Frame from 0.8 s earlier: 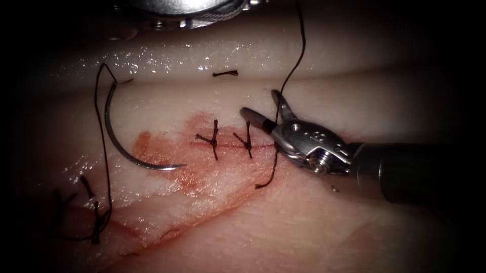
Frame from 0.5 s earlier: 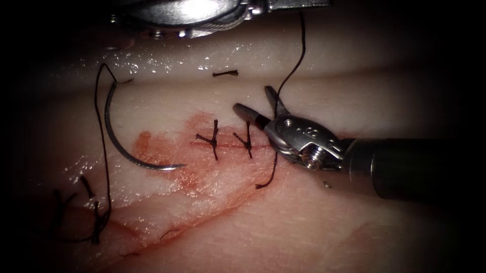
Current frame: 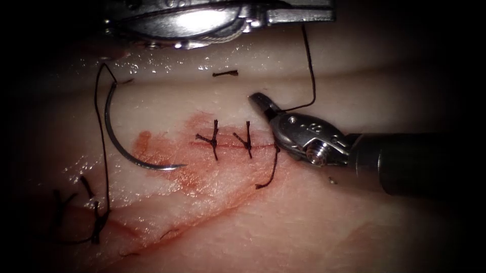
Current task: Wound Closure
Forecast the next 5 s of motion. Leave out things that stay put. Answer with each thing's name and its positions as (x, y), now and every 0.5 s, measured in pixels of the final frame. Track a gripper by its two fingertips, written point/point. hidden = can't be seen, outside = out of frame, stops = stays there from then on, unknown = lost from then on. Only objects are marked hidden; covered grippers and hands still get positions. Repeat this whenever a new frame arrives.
long black suture thread: (175, 120) (171, 165) (174, 185) (177, 205) (178, 221) stops
short black suture tail: (266, 182) (266, 182) (266, 182) (266, 182) (266, 182) (266, 182) (266, 182) (265, 184) (260, 181) (260, 171) (260, 169)
left gripper: (333, 3)/(334, 15) (287, 136)/(286, 149) (262, 170)/(258, 197) (237, 205)/(231, 245) (213, 184)/(205, 243) (241, 173)/(240, 216) (267, 168)/(271, 197) (265, 178)/(267, 194) (260, 179)/(260, 186) (263, 168)/(263, 174) (263, 165)/(263, 172)
right gripper: (250, 98)/(257, 93) (308, 143)/(339, 118) (319, 142)/(349, 115) (330, 141)/(359, 111) (331, 140)/(359, 110) (328, 146)/(356, 115) (325, 151)/(354, 118) (320, 153)/(350, 121) (304, 168)/(329, 130) (282, 168)/(299, 128) (258, 162)/(268, 122)

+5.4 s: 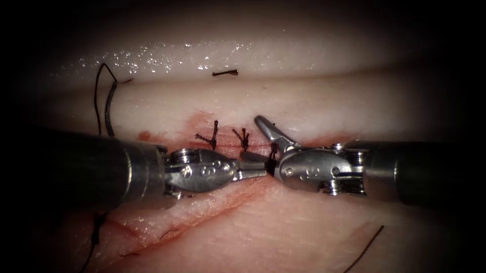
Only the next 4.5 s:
short black suture tail: (263, 169) hidden hidden hidden (229, 232) (225, 220) (228, 217) stops
left gripper: (266, 166)/(266, 174) (266, 168)/(266, 176) (267, 171)/(267, 179) (246, 185)/(247, 207) (225, 199)/(226, 234) (196, 198)/(197, 236) (198, 159)/(198, 199) (202, 134)/(199, 174) (200, 142)/(196, 180) (201, 149)/(197, 186)
right gripper: (241, 155)/(257, 117) (232, 153)/(249, 115) (232, 159)/(252, 123) (266, 165)/(290, 129) (299, 171)/(328, 135) (304, 173)/(334, 137) (308, 166)/(322, 148) (304, 180)/(305, 147) (303, 191)/(304, 142) (306, 188)/(307, 138)

